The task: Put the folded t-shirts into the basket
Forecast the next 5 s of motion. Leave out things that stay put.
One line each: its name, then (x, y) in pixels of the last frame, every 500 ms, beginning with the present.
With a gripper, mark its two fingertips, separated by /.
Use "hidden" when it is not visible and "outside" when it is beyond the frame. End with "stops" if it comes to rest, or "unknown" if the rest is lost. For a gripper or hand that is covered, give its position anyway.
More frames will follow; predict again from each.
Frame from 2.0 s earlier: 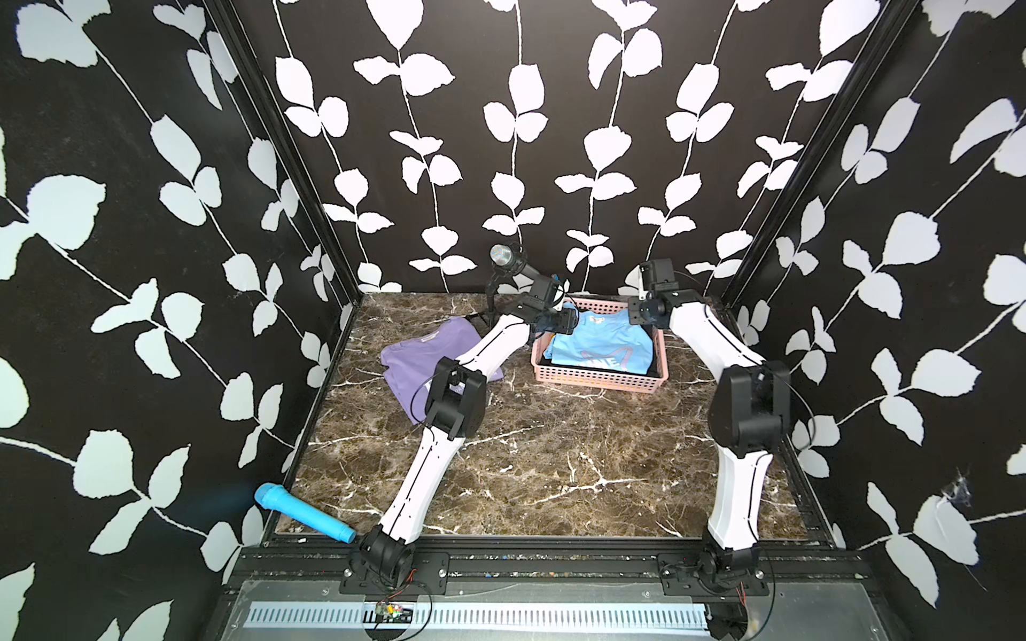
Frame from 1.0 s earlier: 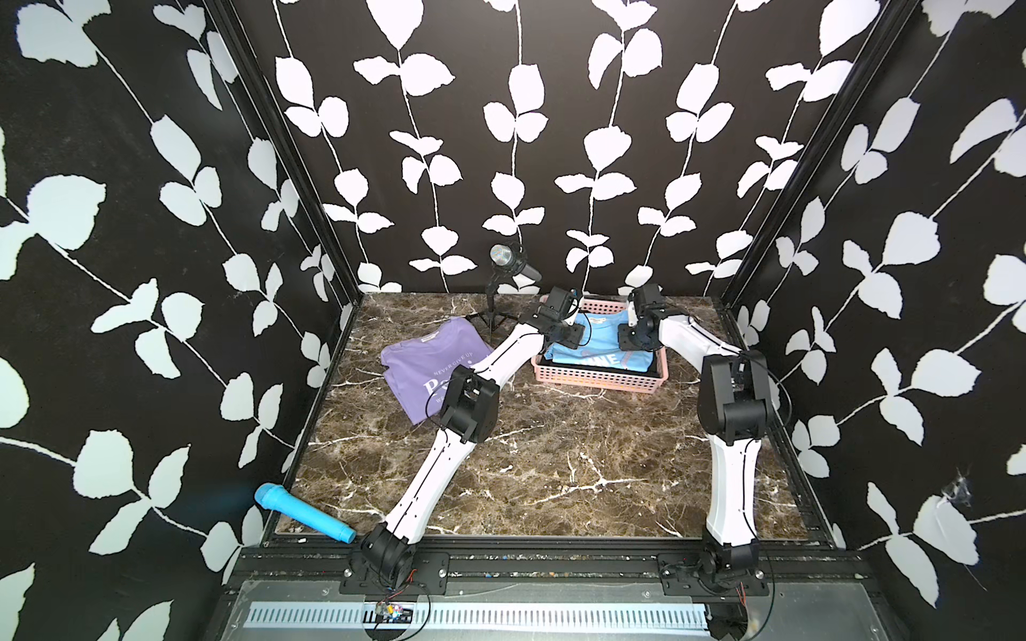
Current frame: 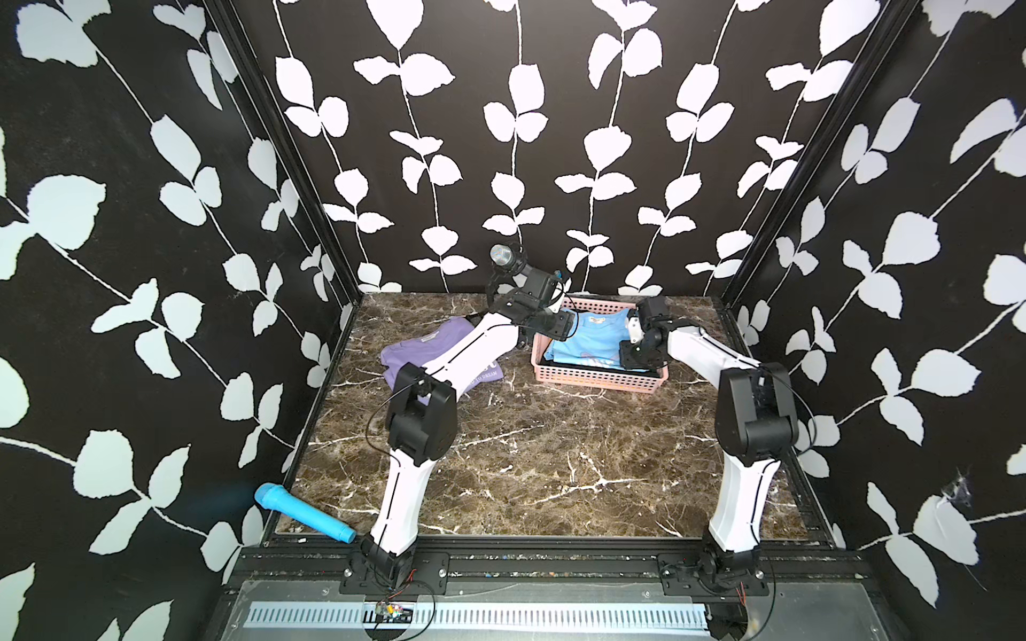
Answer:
purple folded t-shirt: (438, 367) (438, 367) (438, 370) (442, 377) (463, 407) (509, 432) (548, 447) stops
left gripper: (561, 330)/(566, 335) (510, 358)/(515, 361) (463, 372)/(468, 374) (460, 391)/(464, 393) (484, 428)/(487, 431) (526, 462)/(529, 465) (564, 476)/(567, 479) (537, 458)/(540, 461) (497, 442)/(500, 449) (505, 433)/(508, 441) (510, 431)/(511, 436)
right gripper: (632, 361)/(628, 364) (630, 358)/(627, 361) (618, 348)/(616, 353) (616, 360)/(614, 365) (617, 366)/(616, 371) (620, 369)/(618, 374) (625, 375)/(624, 380) (591, 404)/(590, 411) (573, 404)/(575, 413) (572, 405)/(574, 415) (581, 413)/(581, 418)

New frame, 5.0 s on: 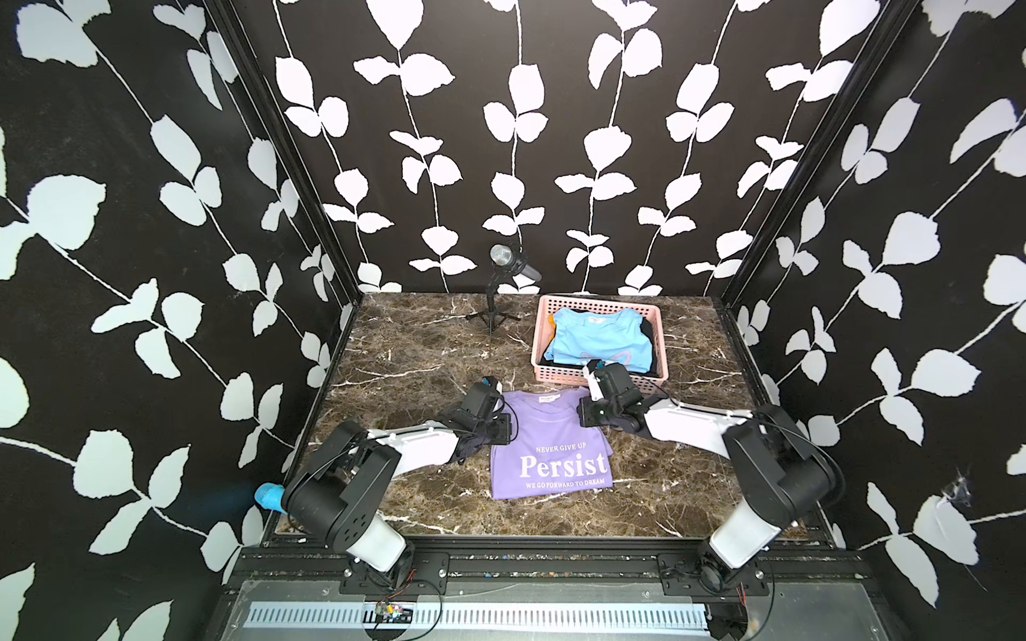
purple folded t-shirt: (550, 442) (563, 412) (576, 374) (591, 349) (601, 341) stops
left gripper: (510, 431)/(511, 436) (516, 403)/(518, 408) (538, 364)/(539, 369) (558, 333)/(560, 338) (571, 322)/(572, 327) (570, 319)/(572, 324) (564, 319)/(566, 324) (561, 325)/(563, 330) (558, 332)/(564, 338) (571, 334)/(576, 339) (569, 349)/(573, 353)
right gripper: (582, 413)/(582, 418) (599, 389)/(599, 394) (613, 359)/(613, 364) (622, 335)/(622, 340) (628, 323)/(628, 328) (627, 320)/(627, 325) (625, 316)/(625, 321) (627, 325)/(627, 330) (636, 319)/(633, 327) (636, 340)/(633, 346) (637, 360)/(634, 365)

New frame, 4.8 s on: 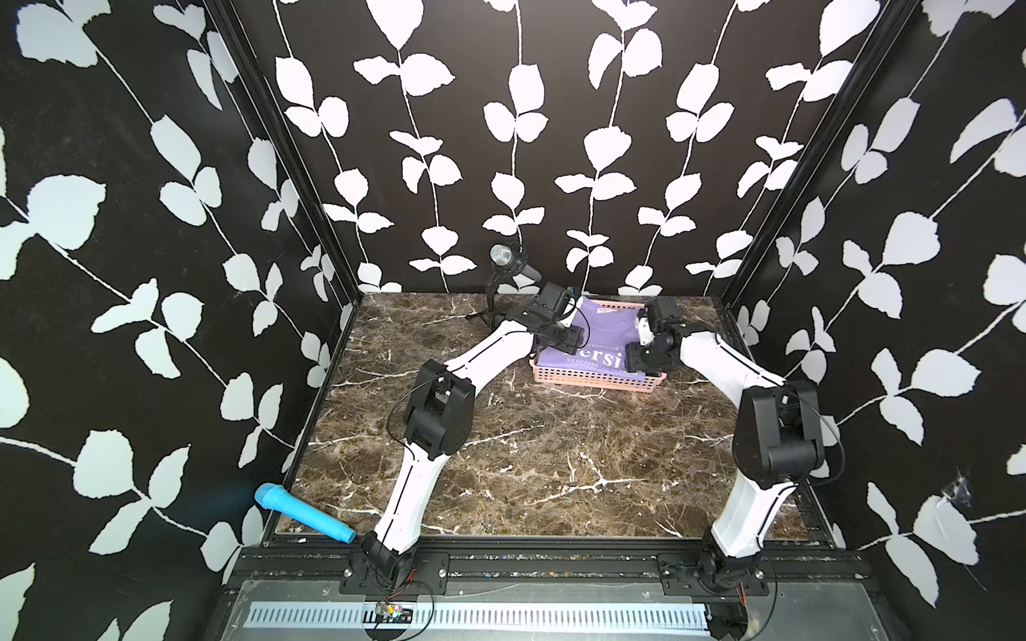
left gripper: (574, 343)/(579, 348) (563, 356)/(567, 359) (567, 360)/(571, 363) (571, 364)/(575, 367) (563, 361)/(567, 364) (545, 367)/(549, 370) (514, 372)/(519, 375) (459, 382)/(464, 385) (413, 409)/(418, 410) (409, 413)/(413, 413) (415, 400)/(420, 400)
right gripper: (635, 361)/(632, 365) (640, 359)/(636, 364) (645, 355)/(642, 360) (651, 351)/(648, 356) (628, 362)/(625, 367) (630, 361)/(627, 366) (640, 355)/(637, 360) (665, 360)/(661, 364) (687, 396)/(682, 397) (690, 412)/(685, 412) (686, 406)/(681, 406)

